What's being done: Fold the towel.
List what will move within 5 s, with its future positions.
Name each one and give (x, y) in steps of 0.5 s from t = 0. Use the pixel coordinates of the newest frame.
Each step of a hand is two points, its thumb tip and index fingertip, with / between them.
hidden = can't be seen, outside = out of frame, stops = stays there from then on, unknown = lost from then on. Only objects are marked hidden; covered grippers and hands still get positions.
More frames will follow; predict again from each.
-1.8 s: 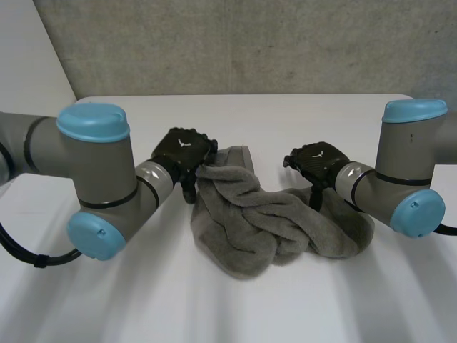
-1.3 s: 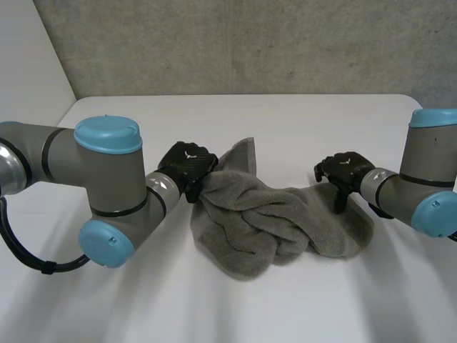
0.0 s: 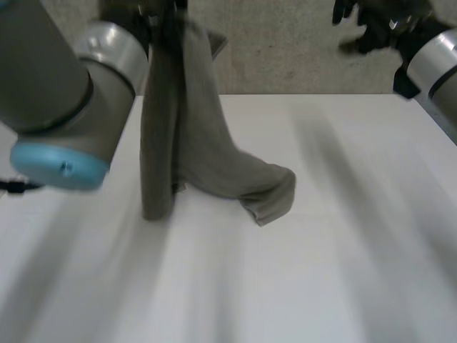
gray towel: (200, 139) (204, 170) (207, 201) (211, 206) (217, 213) (238, 233) (254, 244) (263, 242) (269, 240) (265, 234) (260, 227)
left robot hand: (170, 44)/(181, 20) (151, 127)/(161, 99) (131, 209)/(141, 179) (144, 221)/(156, 186) (147, 226)/(160, 187) (145, 226)/(155, 193) (161, 230)/(172, 196) (201, 242)/(222, 193) (230, 248)/(256, 189) (208, 229)/(230, 176) (185, 210)/(205, 164)
right robot hand: (342, 48)/(336, 21) (303, 124)/(291, 99) (265, 199)/(246, 177) (281, 196)/(258, 162) (293, 193)/(265, 165) (346, 253)/(300, 207) (366, 277)/(316, 226) (334, 246)/(302, 212) (311, 222)/(294, 200) (324, 222)/(306, 200) (336, 222)/(319, 201)

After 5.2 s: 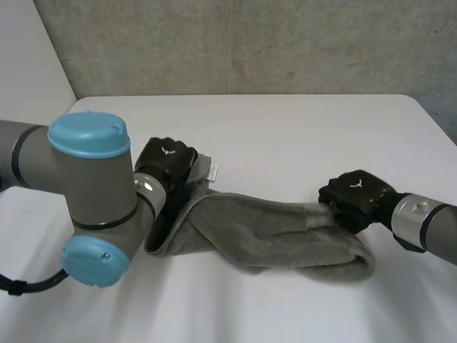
gray towel: (258, 225) (261, 224) (264, 225) (261, 224) (259, 222) (257, 221) (253, 175) (229, 129) (226, 52) (229, 110) (232, 156)
left robot hand: (176, 203)/(194, 159) (166, 216)/(179, 177) (146, 229)/(156, 174) (128, 219)/(141, 161) (133, 227)/(147, 182) (139, 235)/(154, 204) (114, 142)/(123, 116) (122, 166)/(134, 144) outside outside (128, 192)/(132, 165)
right robot hand: (341, 222)/(323, 201) (342, 200)/(324, 179) (365, 204)/(348, 182) (374, 205)/(360, 182) (375, 209)/(363, 186) (376, 213)/(365, 190) (397, 124)/(379, 101) (379, 164)/(348, 141) outside outside (369, 189)/(359, 164)

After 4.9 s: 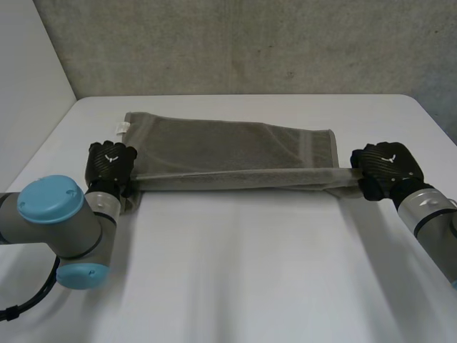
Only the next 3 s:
gray towel: (232, 156) (234, 156) (239, 149) (241, 183) (239, 184) (236, 182) (236, 182)
left robot hand: (129, 191)/(133, 164) (123, 194)/(127, 168) (91, 168)/(95, 139) (78, 205)/(91, 171) (114, 177)/(129, 148) (126, 166)/(141, 114) (122, 194)/(117, 129)
right robot hand: (366, 190)/(356, 164) (382, 182)/(375, 160) (389, 161)/(382, 138) (416, 186)/(394, 160) (365, 162)/(347, 140) (356, 173)/(340, 131) (366, 210)/(346, 164)

